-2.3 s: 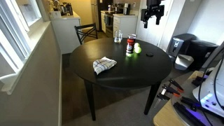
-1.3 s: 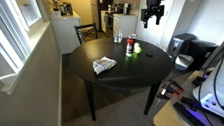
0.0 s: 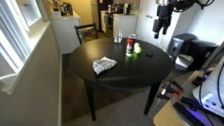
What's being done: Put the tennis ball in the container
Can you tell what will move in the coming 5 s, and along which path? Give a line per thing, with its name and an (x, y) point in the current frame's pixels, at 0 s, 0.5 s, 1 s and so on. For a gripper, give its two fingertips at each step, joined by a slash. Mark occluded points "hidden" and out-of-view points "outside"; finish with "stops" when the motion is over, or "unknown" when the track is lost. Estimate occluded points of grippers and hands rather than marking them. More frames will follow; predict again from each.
gripper: (164, 34)/(156, 38) (166, 37)/(164, 40) (168, 38)/(165, 41) (167, 38)/(164, 41) (167, 38)/(164, 41) (166, 34)/(163, 36) (162, 33)/(159, 36) (159, 34)/(155, 37) (159, 33)/(155, 36) (155, 31)/(150, 34) (150, 30)/(144, 33)

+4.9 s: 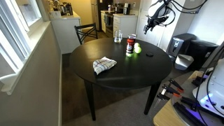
yellow-green tennis ball: (138, 50) (138, 50) (138, 50) (138, 50) (138, 50) (138, 50) (138, 50) (138, 48) (139, 44) (140, 40) (140, 34)
gripper: (151, 31)/(145, 34) (148, 30)/(142, 32) (144, 32)/(138, 33) (136, 40)/(132, 40) (140, 43)/(137, 43) (142, 45)/(138, 46) (141, 49)/(138, 51) (141, 49)/(137, 51) (139, 49)/(137, 50) (141, 43)/(138, 45) (142, 33)/(140, 34)

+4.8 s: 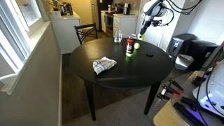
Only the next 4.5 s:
yellow-green tennis ball: (141, 37) (138, 31) (130, 27) (130, 28) (131, 30) (132, 31) (133, 32) (133, 33) (133, 34) (131, 44)
gripper: (142, 36)/(140, 38) (139, 30)/(137, 32) (131, 26)/(129, 29) (127, 27)/(127, 28) (130, 30)/(131, 31) (135, 34)/(135, 35) (135, 33)/(136, 34) (134, 33)/(134, 35) stops

